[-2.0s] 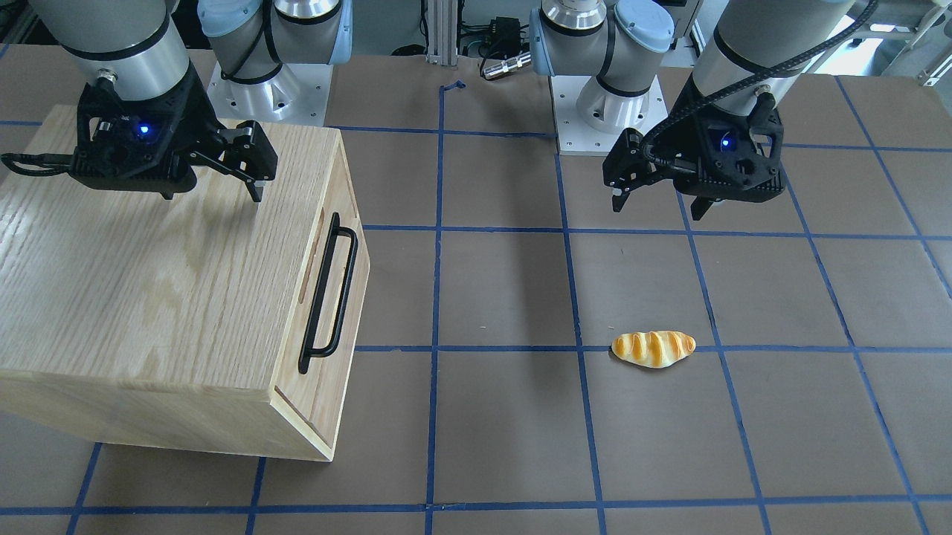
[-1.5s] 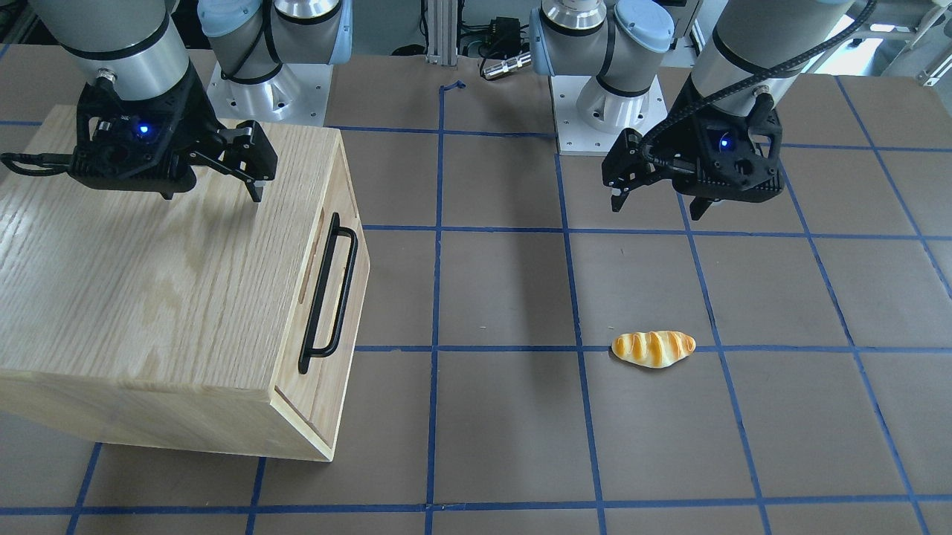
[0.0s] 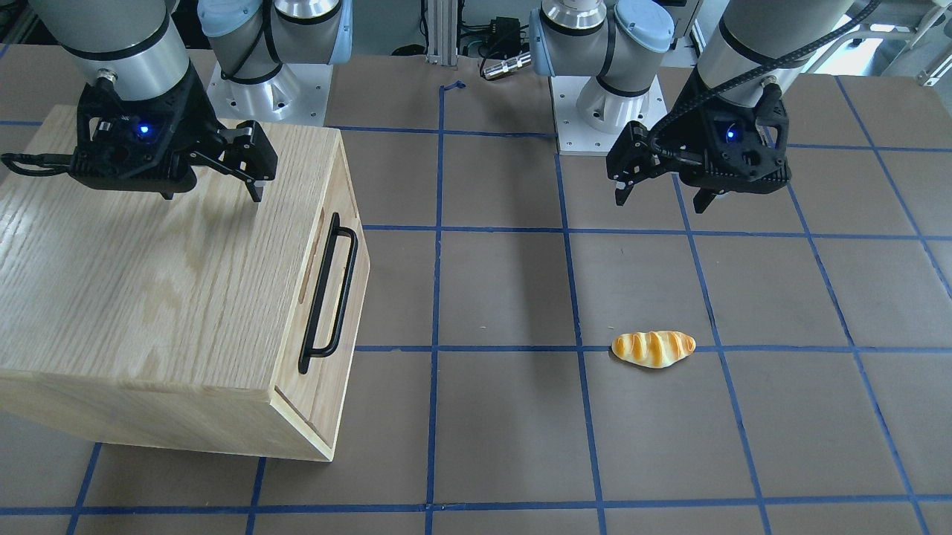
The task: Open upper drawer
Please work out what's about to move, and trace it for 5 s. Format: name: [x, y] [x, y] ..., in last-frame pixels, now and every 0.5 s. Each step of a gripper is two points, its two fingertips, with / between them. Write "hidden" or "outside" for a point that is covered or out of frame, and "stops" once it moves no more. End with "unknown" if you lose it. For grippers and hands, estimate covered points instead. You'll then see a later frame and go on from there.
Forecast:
robot's left gripper: [694, 201]/[622, 196] [686, 218]/[615, 212] [674, 226]/[603, 222] [600, 258]/[531, 255] [509, 277]/[440, 274] [453, 283]/[384, 280] [428, 282]/[359, 278] [413, 285]/[345, 281] stops

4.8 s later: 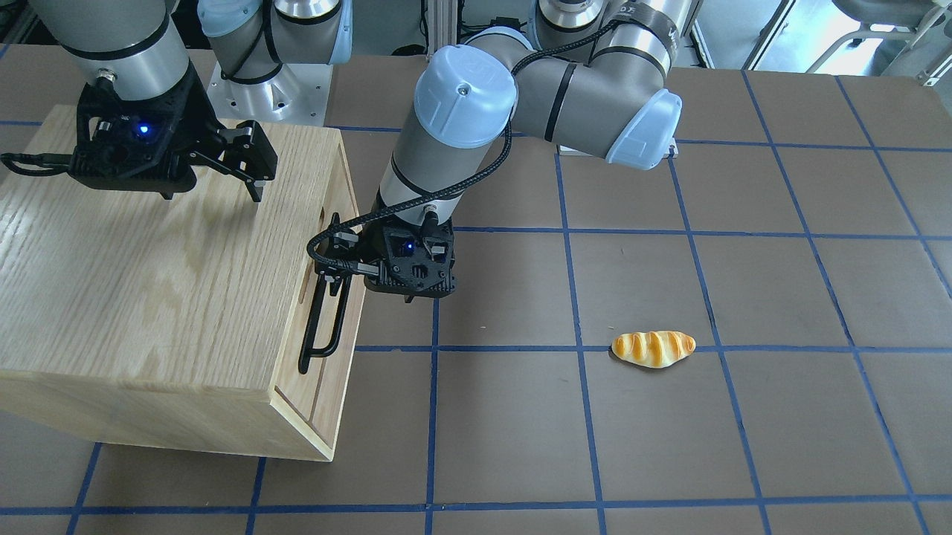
wooden upper drawer with black handle: [250, 288] [250, 288] [257, 288] [268, 288] [284, 288] [299, 289] [315, 290] [333, 290] [346, 290] [356, 290] [367, 290]
robot's left gripper: [410, 289]/[343, 286] [410, 292]/[345, 289] [421, 298]/[355, 294] [431, 302]/[364, 298] [449, 308]/[382, 307] [459, 312]/[392, 311] [483, 317]/[416, 318] [499, 318]/[432, 319] [516, 317]/[449, 317] [530, 319]/[462, 318] [539, 321]/[472, 318]

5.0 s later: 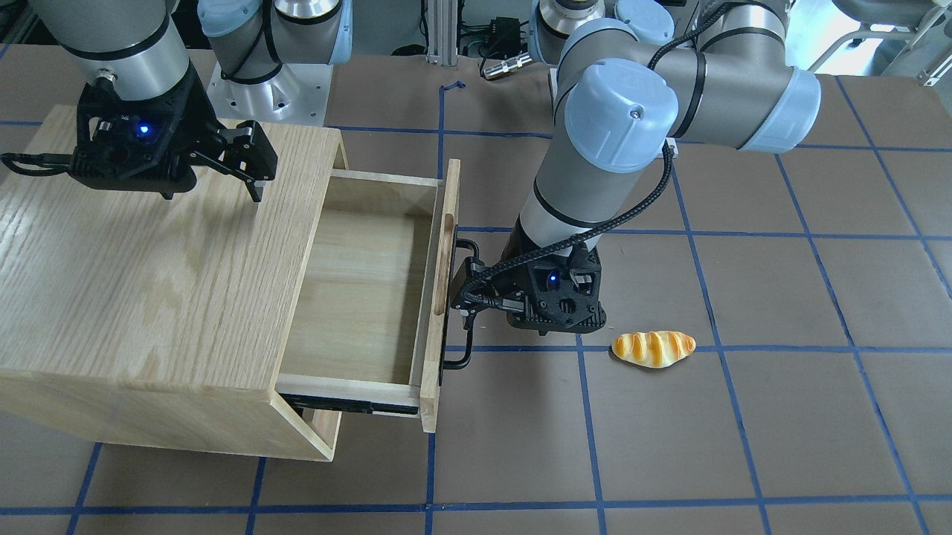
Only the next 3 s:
robot's left gripper: [540, 321]/[472, 318] [544, 322]/[476, 318] [550, 323]/[482, 318] [611, 297]/[539, 295] [710, 259]/[635, 258] [742, 219]/[666, 220] [737, 206]/[663, 208]

